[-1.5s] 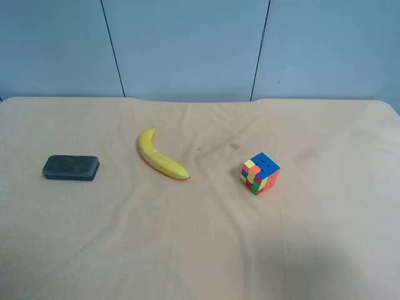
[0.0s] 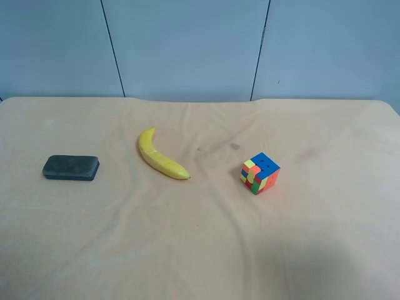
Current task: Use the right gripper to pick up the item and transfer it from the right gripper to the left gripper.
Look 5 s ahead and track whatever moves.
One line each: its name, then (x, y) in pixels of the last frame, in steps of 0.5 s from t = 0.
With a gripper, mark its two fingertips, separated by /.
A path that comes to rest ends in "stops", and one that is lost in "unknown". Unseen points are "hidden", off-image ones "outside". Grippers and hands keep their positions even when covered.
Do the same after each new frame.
multicolored puzzle cube: (260, 173) (260, 173) (260, 173) (260, 173) (260, 173) (260, 173) (260, 173) (260, 173) (262, 172) (253, 150) (228, 143)
right gripper: outside outside outside (294, 148)/(347, 128) (271, 161)/(315, 141) (251, 171)/(288, 150) (249, 180)/(284, 158) (250, 184)/(281, 163) (253, 180)/(276, 165) (243, 157)/(266, 143) (218, 148)/(242, 136)

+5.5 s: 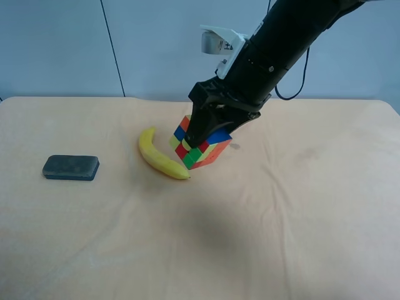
multicolored puzzle cube: (201, 141) (165, 129) (134, 111) (130, 109) (127, 106) (125, 108) (127, 114) (120, 125) (104, 135) (101, 138) (102, 139)
left gripper: outside outside outside outside outside (65, 193)/(32, 132) (101, 164)/(70, 105) (118, 156)/(89, 97) (127, 178)/(98, 111) (127, 176)/(101, 117) (124, 165)/(102, 121)
right gripper: (191, 146)/(216, 135) (154, 130)/(180, 129) (126, 108)/(154, 117) (121, 104)/(150, 116) (117, 100)/(145, 114) (115, 100)/(143, 116) (116, 105)/(144, 122) (108, 117)/(138, 133) (92, 126)/(123, 142) (89, 129)/(120, 145) (89, 129)/(120, 145)

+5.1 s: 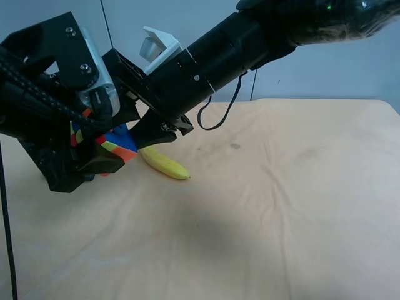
multicolored puzzle cube: (102, 139) (97, 135) (97, 134) (95, 133) (96, 134) stops
left gripper: (124, 163)/(102, 122) (115, 169)/(95, 120) (115, 169)/(94, 120) (114, 167)/(93, 118) (114, 168)/(94, 119) (115, 168)/(94, 119) stops
right gripper: (89, 129)/(121, 145) (85, 124)/(117, 143) (85, 124)/(117, 142) (80, 119)/(130, 156) (94, 118)/(150, 155) (130, 106)/(181, 138) outside outside outside outside outside

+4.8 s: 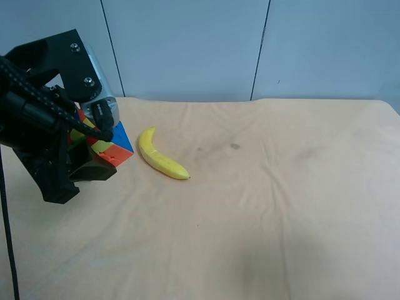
multicolored puzzle cube: (97, 136) (97, 136) (97, 136) (97, 135) (96, 133) (95, 131) (93, 129) (63, 125) (44, 117) (39, 103) (38, 93)
left gripper: (116, 171)/(95, 121) (116, 171)/(95, 121) (116, 171)/(95, 121) (117, 170)/(94, 121) (116, 168)/(92, 121) (114, 166)/(88, 120) (113, 164)/(84, 119) (81, 158)/(51, 119) (61, 147)/(28, 116) (56, 127)/(22, 107) (54, 112)/(20, 102)

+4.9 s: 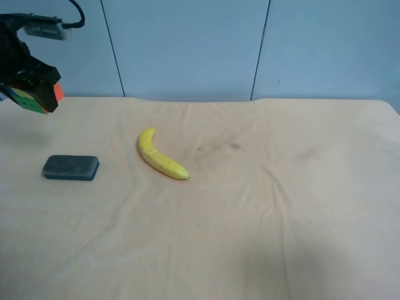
multicolored puzzle cube: (36, 91) (53, 99) (70, 107) (72, 109) (79, 130) (81, 134) stops
left gripper: (52, 111)/(17, 101) (67, 118)/(36, 109) (82, 124)/(56, 117) (84, 126)/(59, 119) (89, 127)/(54, 117) (88, 123)/(50, 114) outside outside outside outside outside

